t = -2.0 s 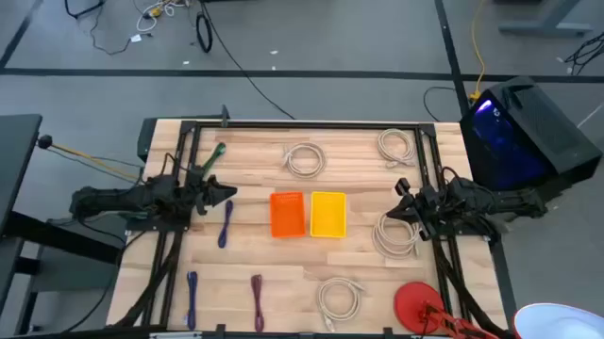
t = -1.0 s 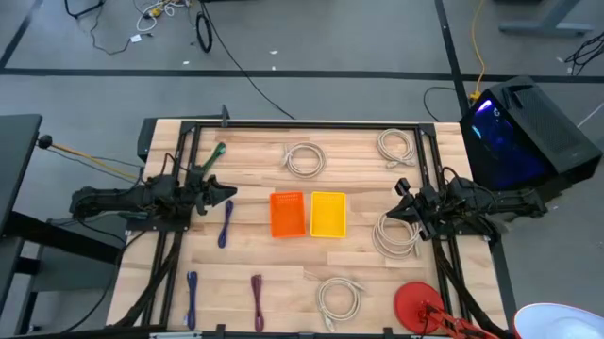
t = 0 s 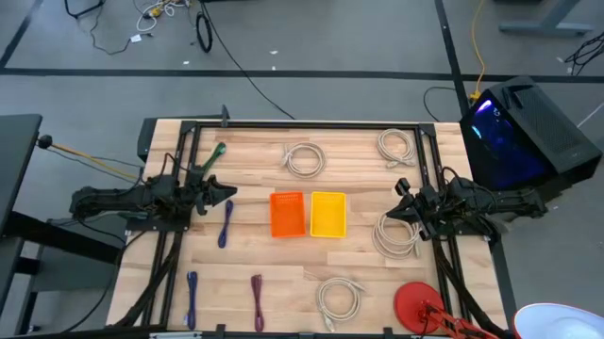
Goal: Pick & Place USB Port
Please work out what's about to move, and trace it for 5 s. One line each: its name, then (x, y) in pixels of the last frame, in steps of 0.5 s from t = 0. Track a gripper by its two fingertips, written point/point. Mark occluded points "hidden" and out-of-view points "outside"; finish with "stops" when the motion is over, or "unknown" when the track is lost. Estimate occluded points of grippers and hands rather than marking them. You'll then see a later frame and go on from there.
robot's left gripper: (237, 189)/(236, 191) (236, 187)/(236, 188) (232, 171)/(232, 172) (227, 163)/(228, 163) (224, 157)/(224, 158) (220, 152)/(221, 152) (224, 155)/(224, 156) stops
robot's right gripper: (387, 216)/(387, 215) (387, 216)/(387, 215) (393, 182)/(393, 181) (399, 160)/(399, 159) (445, 130)/(445, 129) (414, 109)/(415, 108) (376, 124)/(379, 121) (370, 145)/(375, 138) (380, 164)/(384, 159) (385, 155)/(391, 150) (387, 160)/(393, 156)

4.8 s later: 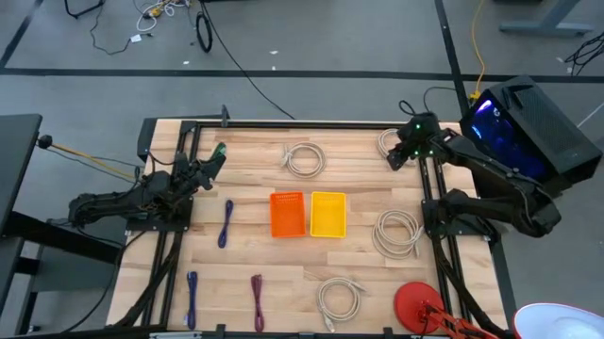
coiled white USB cable: (396, 148) (396, 148) (396, 148) (396, 148) (396, 148) (394, 150) (390, 154) (386, 158) stops
robot's right gripper: (388, 153)/(394, 148) (385, 155)/(392, 151) (387, 147)/(394, 144) (386, 152)/(392, 148) (384, 157)/(390, 154) (384, 161)/(390, 158) (385, 169)/(391, 168) (369, 176)/(373, 174) (373, 171)/(377, 168) (377, 177)/(381, 174) (375, 164)/(380, 160)

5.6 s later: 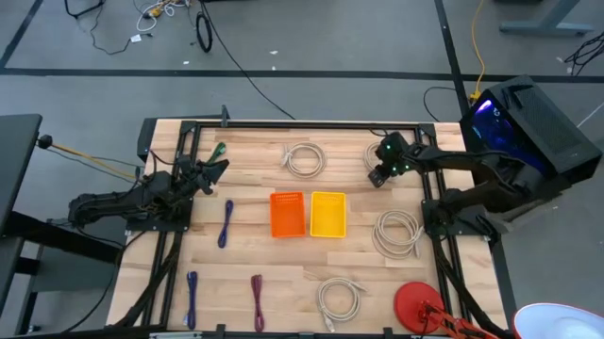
coiled white USB cable: (382, 160) (381, 151) (362, 144) (343, 154) (332, 175) (321, 196) (321, 201) (318, 203) (316, 209) stops
robot's right gripper: (373, 174)/(377, 171) (373, 173)/(374, 172) (348, 147)/(348, 146) (324, 179)/(325, 178) (309, 210)/(309, 209) (309, 227)/(309, 226) (312, 216)/(312, 215) (309, 219)/(310, 218) (307, 224)/(309, 221) stops

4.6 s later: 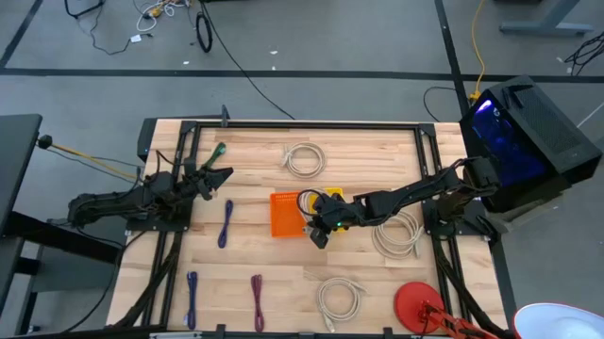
robot's right gripper: (308, 224)/(310, 221) (306, 224)/(309, 219) (307, 212)/(310, 206) (310, 179)/(314, 175) (302, 163)/(306, 160) (320, 156)/(323, 153) (317, 168)/(324, 161) (320, 168)/(327, 161) (315, 163)/(324, 160) (312, 168)/(321, 167) (316, 170)/(317, 170)

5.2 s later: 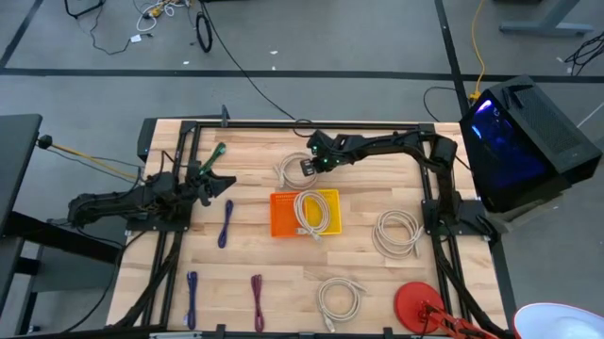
coiled white USB cable: (296, 171) (296, 159) (307, 150) (310, 172) (312, 195) (315, 206) (316, 209) (317, 211) stops
robot's right gripper: (317, 168)/(317, 168) (316, 155)/(316, 155) (328, 144)/(328, 144) (331, 163)/(331, 163) (335, 185)/(335, 185) (338, 195)/(338, 195) (343, 200)/(343, 200) (341, 202)/(341, 202) (339, 199)/(341, 198) (347, 194)/(350, 191) (378, 213)/(382, 210)

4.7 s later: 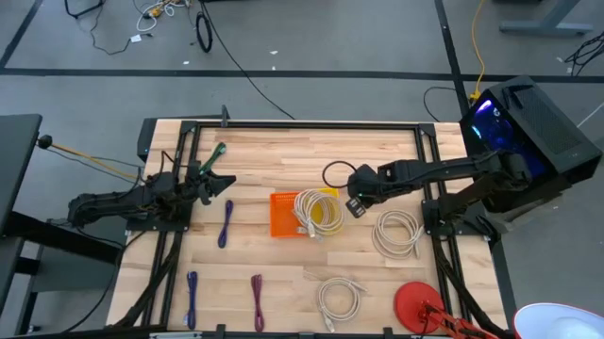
large coiled white cable: (396, 234) (396, 234) (396, 234) (396, 234) (396, 233) (387, 225) (373, 198) (345, 189) (334, 194) (330, 198) (328, 197)
robot's right gripper: (360, 198)/(364, 195) (381, 220)/(385, 218) (382, 244)/(389, 239) (381, 246)/(390, 240) (380, 243)/(388, 238) (373, 236)/(373, 236) (356, 200)/(356, 199) (339, 192)/(339, 191) (321, 209)/(322, 209) (320, 209)/(320, 208) (317, 206)/(317, 206)

